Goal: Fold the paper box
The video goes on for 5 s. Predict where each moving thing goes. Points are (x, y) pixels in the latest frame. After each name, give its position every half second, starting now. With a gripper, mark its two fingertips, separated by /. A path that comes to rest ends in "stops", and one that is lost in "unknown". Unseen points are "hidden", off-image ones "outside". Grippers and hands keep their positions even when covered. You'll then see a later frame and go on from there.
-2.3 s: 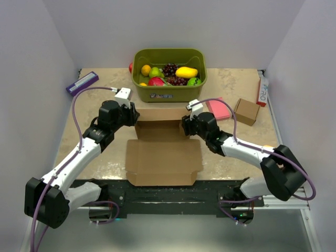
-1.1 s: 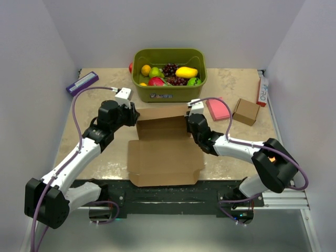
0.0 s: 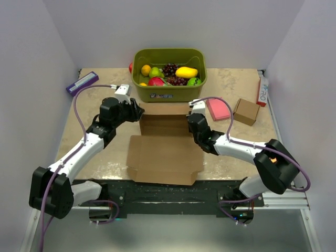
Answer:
brown cardboard box with lid: (165, 143) (166, 143) (164, 141) (163, 145) (166, 153) (167, 154) (167, 154) (168, 155) (170, 156) stops
robot's left gripper: (140, 109)/(144, 110) (141, 108)/(144, 108) (136, 111)/(147, 113) (126, 119)/(140, 120) (133, 129)/(142, 130) (134, 129)/(135, 129) (133, 129)/(134, 129) (133, 129)/(141, 130) (136, 125)/(150, 130) (146, 118)/(158, 129) (161, 120)/(170, 135)
robot's right gripper: (193, 119)/(194, 119) (194, 117)/(196, 117) (195, 117)/(196, 117) (188, 120)/(190, 120) (187, 123)/(189, 122) (189, 122)/(190, 121) (189, 121)/(191, 121) (188, 124)/(200, 123) (189, 127)/(207, 124) (193, 131)/(212, 129) (198, 129)/(218, 128)

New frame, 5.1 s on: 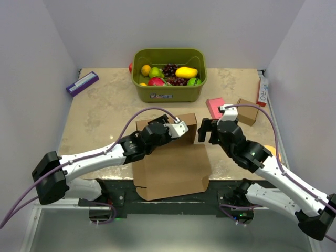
brown cardboard box with lid: (171, 156) (183, 154) (178, 142) (176, 140) (176, 141) (175, 141) (173, 140) (172, 138) (171, 137) (170, 129) (171, 109)
robot's left gripper: (162, 119)/(168, 130) (155, 117)/(156, 118) (140, 124)/(140, 124) (138, 132)/(138, 132) (130, 126)/(144, 131) (140, 85)/(157, 99) (156, 94)/(168, 109) (160, 91)/(170, 103) (168, 96)/(168, 96) (161, 88)/(161, 88) (143, 79)/(143, 79)
robot's right gripper: (199, 129)/(218, 128) (199, 124)/(219, 123) (203, 120)/(224, 121) (207, 123)/(225, 125) (207, 123)/(207, 123) (186, 105)/(186, 105) (182, 106)/(182, 106) (181, 106)/(181, 106) (182, 106)/(182, 106) (184, 113)/(200, 104) (205, 98)/(227, 97)

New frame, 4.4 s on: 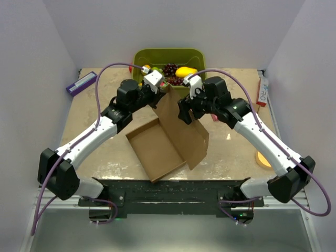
brown cardboard box with lid: (170, 134) (170, 112) (172, 105) stops
round yellow sponge: (266, 159) (266, 159) (266, 159) (266, 159) (265, 158) (264, 158) (262, 134) (216, 111) (174, 121) (175, 125) (177, 125)
robot's left gripper: (165, 92)/(165, 92) (146, 80)/(146, 80) (139, 79)/(146, 79) (126, 81)/(145, 82) (124, 90)/(142, 93) (124, 90)/(142, 93) (124, 90)/(143, 94) (126, 91)/(144, 94) (124, 92)/(143, 96) (125, 94)/(143, 97) (130, 94)/(147, 99)
robot's right gripper: (179, 116)/(192, 105) (200, 99)/(221, 96) (225, 112)/(244, 118) (249, 133)/(265, 145) (257, 138)/(269, 153) (259, 149)/(263, 156) (261, 133)/(261, 134) (200, 102)/(201, 102) (172, 121)/(173, 121) (170, 125)/(177, 124) (167, 122)/(180, 120)

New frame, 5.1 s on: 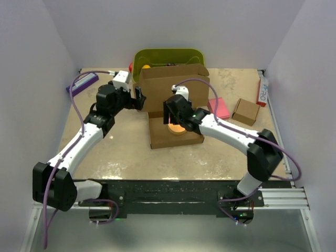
brown cardboard box with lid: (173, 105) (173, 105) (173, 105) (173, 105) (174, 105) (174, 105) (173, 107) (177, 107) (179, 104) (177, 107) (176, 111)
robot's left gripper: (128, 93)/(145, 97) (122, 91)/(137, 95) (127, 93)/(140, 96) (133, 92)/(143, 96) (138, 93)/(143, 95) (145, 95)/(145, 95) (147, 94)/(147, 94) (151, 93)/(151, 93) (153, 91)/(153, 91) (153, 95)/(153, 95) (152, 100)/(152, 100)
robot's right gripper: (167, 117)/(181, 115) (203, 95)/(218, 96) (204, 93)/(218, 92) (200, 88)/(212, 85) (201, 88)/(207, 87) (200, 90)/(201, 89) (201, 95)/(201, 95) (203, 95)/(204, 95) (204, 91)/(204, 91) (202, 95)/(203, 95) (202, 99)/(203, 99)

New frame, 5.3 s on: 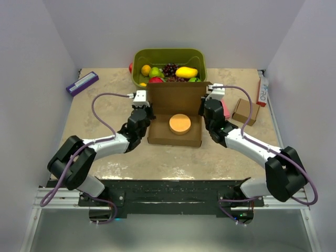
brown cardboard box with lid: (176, 114) (177, 122) (179, 129) (179, 129) (179, 129) (180, 129) (180, 129) (180, 130) (181, 130) stops
robot's left gripper: (152, 103)/(152, 103) (153, 113)/(153, 113) (151, 124)/(154, 124) (143, 128)/(157, 131) (131, 133)/(147, 135) (126, 106)/(146, 108) (145, 86)/(162, 87) (155, 107)/(167, 109) (150, 116)/(162, 117) (146, 127)/(157, 128) (144, 131)/(155, 132)
robot's right gripper: (202, 101)/(203, 101) (200, 111)/(203, 112) (198, 118)/(208, 119) (195, 122)/(212, 123) (204, 127)/(222, 127) (216, 106)/(238, 110) (189, 85)/(210, 85) (176, 103)/(194, 103) (177, 115)/(194, 115) (178, 122)/(195, 124) (179, 129)/(195, 130)

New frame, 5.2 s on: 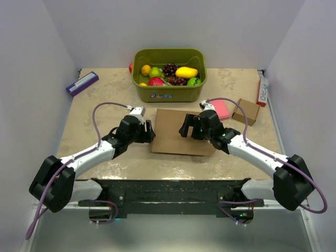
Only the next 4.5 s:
robot's left gripper: (144, 133)/(154, 134) (144, 135)/(155, 136) (143, 136)/(155, 137) (140, 112)/(156, 116) (137, 114)/(151, 118) (137, 114)/(152, 118) stops
robot's right gripper: (180, 131)/(196, 132) (180, 133)/(196, 135) (181, 133)/(197, 135) (185, 108)/(202, 106) (201, 120)/(216, 122) (200, 124)/(215, 126) (199, 128)/(210, 130) (199, 127)/(206, 128) (200, 126)/(205, 128) (206, 127)/(208, 129)

